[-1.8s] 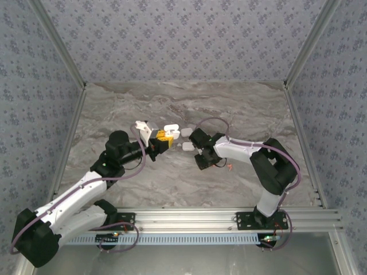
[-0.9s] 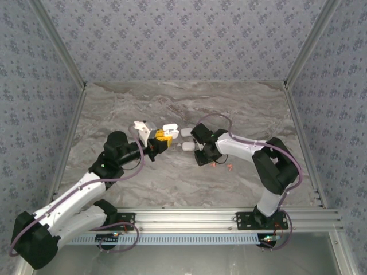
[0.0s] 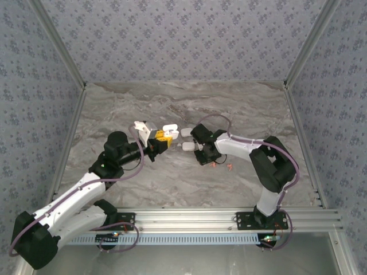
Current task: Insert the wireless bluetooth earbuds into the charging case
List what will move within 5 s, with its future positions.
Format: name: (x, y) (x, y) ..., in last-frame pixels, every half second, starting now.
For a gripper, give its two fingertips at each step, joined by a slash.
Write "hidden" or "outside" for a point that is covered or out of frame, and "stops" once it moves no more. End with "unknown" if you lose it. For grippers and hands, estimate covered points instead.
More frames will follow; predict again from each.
white charging case: (171, 132) (174, 129) (185, 131) (187, 132) (189, 132) (189, 132) (189, 133) (188, 132) (187, 130) stops
white earbud: hidden hidden (202, 124) (196, 126) (191, 128) (191, 131) (191, 133) hidden (190, 130) hidden hidden
robot's left gripper: (169, 135)/(171, 137) (172, 133)/(174, 135) (183, 133)/(185, 136) (187, 135)/(188, 137) (187, 135)/(189, 137) (187, 134)/(189, 137) (187, 135)/(189, 137) (187, 134)/(189, 137) (186, 133)/(187, 135) stops
robot's right gripper: (202, 160)/(206, 159) (203, 144)/(207, 142) (205, 122)/(208, 120) (197, 121)/(200, 119) (194, 124)/(197, 122) (194, 128)/(197, 126) (192, 132)/(195, 129) (189, 133)/(194, 128) (191, 125)/(204, 114) (186, 130)/(196, 120) (183, 133)/(190, 125)

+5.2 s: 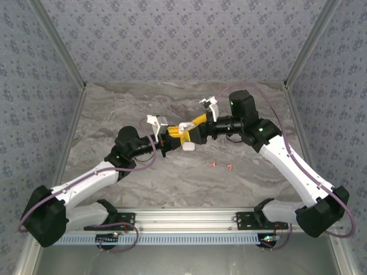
white charging case: (186, 128) (186, 133) (185, 146) (189, 167) (188, 165) stops
robot's left gripper: (184, 131)/(186, 134) (185, 132)/(186, 135) (182, 148)/(184, 151) (185, 168)/(188, 169) (186, 166)/(188, 166) (178, 166)/(188, 165) (140, 142)/(155, 136) (114, 147)/(128, 136) (110, 153)/(125, 141) stops
robot's right gripper: (184, 134)/(192, 125) (185, 136)/(194, 126) (206, 120)/(221, 119) (210, 119)/(224, 120) (213, 119)/(228, 121) (215, 122)/(231, 122) (196, 138)/(208, 122) (173, 135)/(175, 116) (160, 142)/(159, 125) (155, 147)/(154, 133) (157, 146)/(156, 138)

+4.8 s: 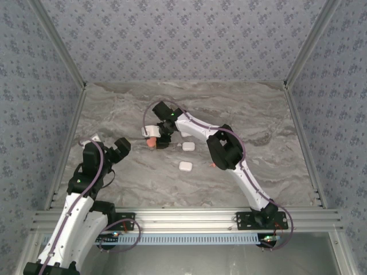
pink charging case: (153, 141) (161, 135) (170, 129) (175, 126) (176, 126) (180, 126) (184, 125) (185, 125) (187, 125) (186, 126) (184, 128)
robot's left gripper: (110, 153)/(125, 142) (112, 153)/(127, 142) (140, 138)/(150, 132) (168, 129)/(175, 129) (176, 130)/(179, 130) (177, 128)/(179, 129) (184, 128)/(186, 131) (185, 128)/(186, 131) (186, 128)/(187, 131) (183, 132)/(185, 135) (181, 133)/(183, 136)
robot's right gripper: (157, 146)/(156, 136) (160, 147)/(159, 140) (173, 131)/(175, 123) (178, 133)/(181, 124) (179, 133)/(182, 123) (184, 134)/(192, 116) (191, 127)/(203, 109) (190, 126)/(203, 109) (193, 117)/(207, 103) (211, 113)/(229, 104) (210, 152)/(219, 152)

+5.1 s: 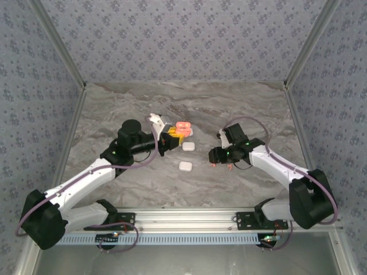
pink charging case: (183, 129) (182, 130) (182, 131) (183, 132) (183, 133) (184, 135) (184, 137) (185, 137) (185, 136) (182, 132) (177, 124)
pink earbud: (213, 164) (213, 164) hidden hidden hidden (203, 132) (188, 136) (183, 136) hidden (179, 133) (174, 125)
robot's left gripper: (181, 133)/(183, 136) (181, 133)/(182, 136) (180, 134)/(182, 137) (180, 134)/(182, 137) (179, 134)/(181, 137) (181, 140)/(183, 142) (183, 141)/(185, 144) (183, 141)/(185, 144) (183, 140)/(185, 143) (182, 139)/(184, 142) (175, 125)/(177, 128)
robot's right gripper: (211, 158)/(220, 157) (212, 160)/(219, 160) (212, 162)/(218, 162) (213, 163)/(216, 163) (214, 151)/(216, 151) (205, 126)/(207, 125) (188, 132)/(189, 130) (185, 134)/(186, 132) (181, 138)/(184, 131) (200, 121)/(207, 114) (221, 138)/(231, 137)

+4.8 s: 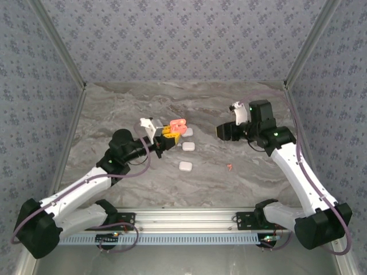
pink charging case: (178, 127) (175, 119) stops
pink earbud: (175, 127) (172, 121) stops
robot's left gripper: (177, 130)/(179, 134) (173, 121)/(176, 125) stops
robot's right gripper: (216, 130)/(225, 127) (226, 149)/(236, 149) (229, 163)/(236, 163) (227, 165)/(234, 165) (227, 166)/(232, 167) (227, 159)/(231, 158) (225, 151)/(229, 151) (223, 162)/(227, 162) (221, 161)/(228, 161) (222, 161)/(227, 160) (222, 154)/(227, 153)

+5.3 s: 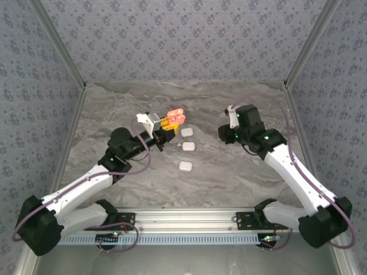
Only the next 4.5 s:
pink charging case: (177, 117) (184, 121) (184, 121) (185, 121) (185, 121) (185, 121) (185, 120) (179, 121) (172, 121) (165, 121)
pink earbud: (173, 119) (181, 123) (181, 123) (181, 123) (181, 123) (181, 123) (181, 122) hidden hidden hidden
robot's left gripper: (175, 121)/(178, 124) (183, 125)/(185, 128) (183, 124)/(186, 127) (184, 125)/(186, 128) (184, 125)/(186, 128) (184, 124)/(186, 127) (185, 124)/(187, 127) (185, 124)/(187, 127) (186, 125)/(188, 128) (169, 122)/(172, 124)
robot's right gripper: (220, 131)/(225, 130) (198, 113)/(203, 110) (190, 115)/(194, 112) (189, 117)/(193, 113) (186, 121)/(193, 115) (190, 115)/(203, 106) (184, 120)/(196, 112) (181, 126)/(189, 115) (185, 129)/(194, 118) (212, 119)/(232, 113)

